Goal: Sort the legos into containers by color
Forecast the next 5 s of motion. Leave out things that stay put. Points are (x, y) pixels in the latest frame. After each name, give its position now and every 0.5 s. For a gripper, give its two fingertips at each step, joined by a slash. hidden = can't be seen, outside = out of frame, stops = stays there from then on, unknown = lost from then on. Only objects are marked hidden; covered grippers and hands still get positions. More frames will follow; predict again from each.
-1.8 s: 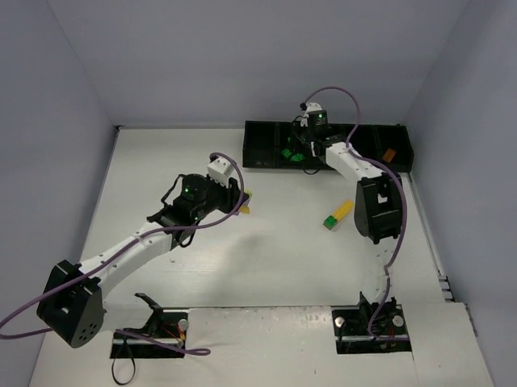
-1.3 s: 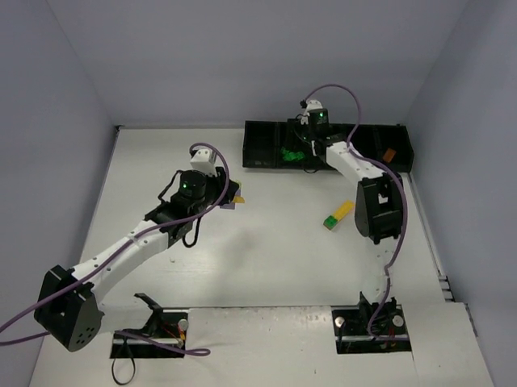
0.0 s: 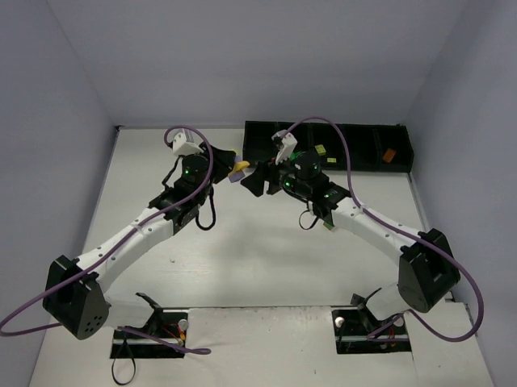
small lavender brick: (236, 177) (237, 175) (238, 175) (238, 177) (242, 182) (251, 185) (295, 160) hidden (353, 154) hidden (354, 155)
curved yellow brick: (240, 167) (241, 165) (242, 165) (242, 167) (242, 167) (240, 169) (231, 178) (229, 185) (231, 190) (237, 180) (241, 172)
lime green brick: (233, 154) (234, 152) (235, 151) (236, 152) (235, 153) (233, 155) (224, 165) (222, 172) (226, 177) (232, 167) (236, 159)
lavender brick: (237, 160) (238, 158) (239, 158) (240, 159) (239, 160) (237, 162) (228, 170) (226, 177) (230, 183) (235, 173) (239, 165)
robot's left gripper: (229, 158)/(233, 155) (231, 155)/(235, 152) (232, 154)/(236, 151) (231, 155)/(235, 152) (235, 159)/(239, 157) (230, 157)/(234, 155) (219, 168)/(223, 166) (216, 175)/(221, 173) (221, 179)/(226, 177) (227, 170)/(232, 168) (232, 161)/(237, 160)
robot's right gripper: (241, 182)/(253, 176) (235, 179)/(246, 173) (236, 177)/(242, 173) (236, 178)/(241, 176) (240, 184)/(245, 181) (245, 192)/(250, 189) (295, 161)/(301, 161) (346, 145)/(351, 147) (348, 142)/(361, 147) (327, 133)/(342, 136) (262, 170)/(275, 167)

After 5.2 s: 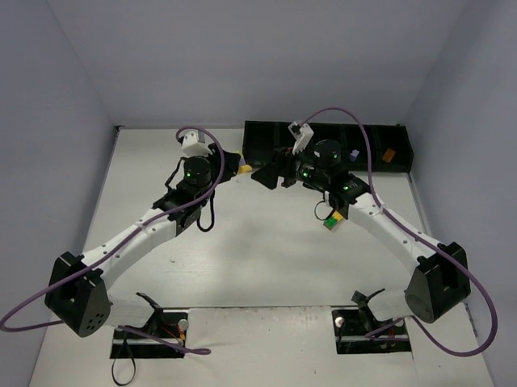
curved yellow brick: (243, 169) (247, 168) (247, 168) (247, 168) (248, 176) (249, 184) (250, 192) (252, 161) (264, 136) (257, 148) (256, 149)
lime green brick: (238, 156) (241, 153) (242, 153) (242, 153) (240, 154) (237, 155) (235, 156) (223, 169) (215, 189) (221, 196) (231, 191)
robot's left gripper: (233, 158)/(237, 156) (237, 157)/(241, 155) (238, 156)/(242, 155) (238, 157)/(243, 156) (242, 161)/(249, 159) (242, 161)/(247, 159) (236, 163)/(241, 161) (223, 172)/(229, 171) (212, 194)/(218, 195) (217, 200)/(223, 203) (228, 193)/(232, 197)
robot's right gripper: (253, 176)/(265, 170) (243, 174)/(254, 169) (243, 171)/(247, 169) (243, 171)/(247, 169) (243, 172)/(248, 170) (243, 172)/(248, 170) (251, 193)/(256, 191) (252, 167)/(257, 164) (263, 135)/(269, 133) (255, 142)/(268, 139) (247, 149)/(258, 142)

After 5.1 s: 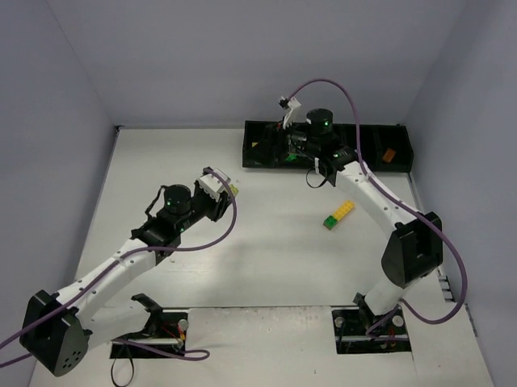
lime green brick: (233, 190) (237, 181) (239, 180) (241, 180) (241, 180) (241, 180) (241, 180) (241, 180) (243, 178) (253, 172) (288, 148)
robot's left gripper: (228, 192)/(233, 196) (234, 183)/(239, 187) (237, 183)/(242, 188) (235, 180)/(245, 191) (236, 182)/(242, 188) (236, 184)/(244, 193) (237, 186)/(242, 190) (238, 186)/(243, 190) (238, 187)/(243, 191) (233, 195)/(237, 199) (231, 195)/(236, 198)
robot's right gripper: (245, 155)/(256, 148) (240, 180)/(248, 174) (236, 186)/(242, 182) (237, 185)/(240, 183) (237, 185)/(240, 183) (237, 185)/(240, 183) (237, 185)/(240, 183) (237, 185)/(240, 183) (238, 185)/(241, 183) (253, 175)/(256, 174) (296, 145)/(301, 144)

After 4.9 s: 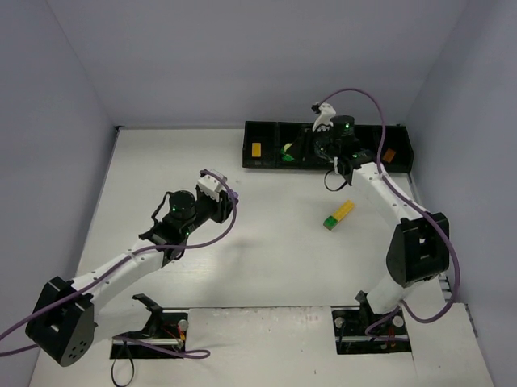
lime green brick: (288, 148) hidden hidden (325, 149) hidden hidden hidden (325, 149) hidden (325, 149) (325, 149)
lavender brick: (233, 196) (228, 198) (229, 202) (233, 204) (240, 189) (244, 186) (251, 183) hidden (292, 150) hidden (364, 156)
robot's left gripper: (232, 195)/(237, 198) (229, 197)/(234, 201) (229, 205)/(234, 209) (233, 203)/(237, 208) (239, 187)/(244, 192) (245, 182)/(249, 187) (249, 183)/(253, 188) (247, 181)/(254, 189) (222, 182)/(241, 192) (211, 200)/(231, 207) (212, 206)/(232, 213)
robot's right gripper: (287, 150)/(292, 149) (319, 140)/(325, 141) (314, 139)/(328, 139) (303, 141)/(315, 141) (255, 177)/(264, 172) (247, 184)/(255, 178) (244, 186)/(252, 180) (244, 185)/(248, 183) (300, 149)/(306, 149) (362, 139)/(369, 141) (356, 141)/(366, 144)

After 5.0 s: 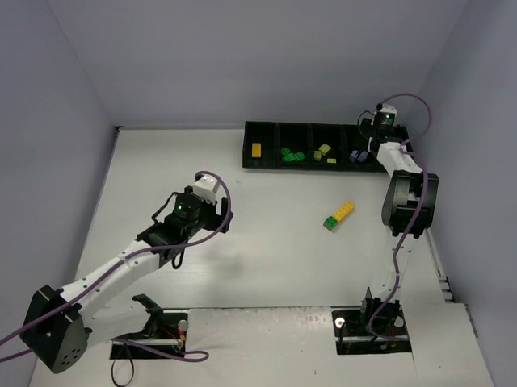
square green brick: (330, 222) (330, 222) (330, 222) (330, 222) (294, 225) (276, 232) (270, 225) (269, 224) (268, 222) (266, 219) (259, 218)
long yellow brick: (343, 210) (343, 210) (343, 210) (340, 210) (292, 209) (266, 214) (259, 206) (258, 205) (256, 203) (255, 201) (250, 198)
long brown plate: (339, 217) (339, 217) (339, 217) (337, 217) (292, 216) (267, 222) (260, 214) (259, 213) (257, 212) (256, 209) (249, 205)
robot's left gripper: (212, 206)/(232, 213) (216, 203)/(235, 210) (218, 206)/(237, 212) (217, 206)/(236, 212) (218, 206)/(237, 212) (221, 209)/(240, 213) (239, 204)/(255, 204) (246, 200)/(260, 198) (248, 200)/(259, 198) (255, 201)/(261, 199) (258, 198)/(259, 198)
robot's right gripper: (356, 141)/(366, 144) (346, 160)/(356, 163) (332, 206)/(348, 214) (332, 212)/(341, 217) (294, 214)/(301, 214) (267, 226)/(272, 223) (260, 219)/(264, 215) (258, 218)/(261, 214) (257, 216)/(260, 212) (255, 213)/(259, 209) (254, 213)/(261, 205)

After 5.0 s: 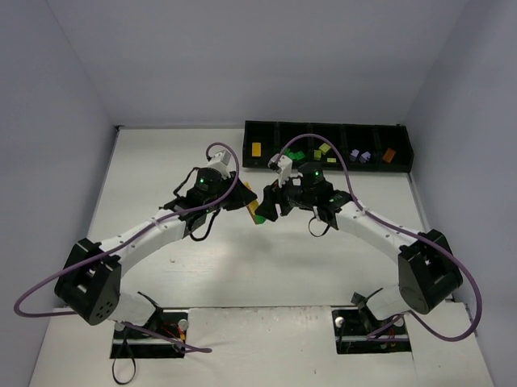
square green brick: (259, 218) (256, 216) (256, 216) (256, 216) (254, 215) (254, 217) (255, 219) (257, 219) (258, 216) (266, 216) (274, 213)
robot's left gripper: (255, 196)/(256, 196) (251, 195)/(252, 195) (251, 195)/(252, 195) (249, 194)/(250, 194) (248, 194)/(249, 194) (248, 196)/(249, 196) (249, 198)/(250, 198) (251, 199)/(252, 199) (250, 196)/(251, 196) (249, 192)/(250, 191) (247, 190)/(248, 189)
robot's right gripper: (255, 212)/(263, 203) (256, 214)/(266, 203) (253, 215)/(262, 206) (251, 218)/(258, 210) (249, 219)/(256, 212) (251, 218)/(254, 215) (254, 220)/(257, 216) (255, 220)/(258, 216) (256, 218)/(259, 214) (263, 219)/(267, 215) (285, 200)/(291, 197)

